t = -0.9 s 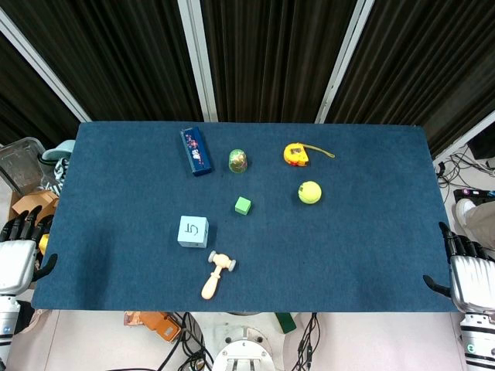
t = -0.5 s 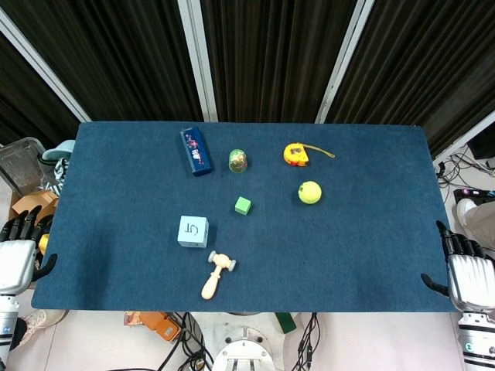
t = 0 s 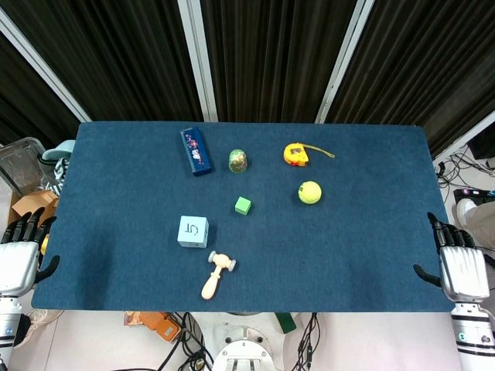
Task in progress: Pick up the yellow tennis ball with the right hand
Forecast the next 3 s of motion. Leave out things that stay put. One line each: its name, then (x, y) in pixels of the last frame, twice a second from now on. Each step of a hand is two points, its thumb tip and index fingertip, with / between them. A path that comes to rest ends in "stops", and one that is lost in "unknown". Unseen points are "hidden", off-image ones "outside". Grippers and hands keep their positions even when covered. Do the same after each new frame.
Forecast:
yellow tennis ball: (309, 192) (309, 192) (309, 192) (309, 192) (308, 192) (304, 184) (299, 172)
right robot hand: (415, 267)/(429, 214) (365, 220)/(364, 169) (337, 209)/(333, 162) (321, 210)/(315, 169) (312, 207)/(308, 174) (301, 197)/(301, 168) (292, 185)/(296, 155)

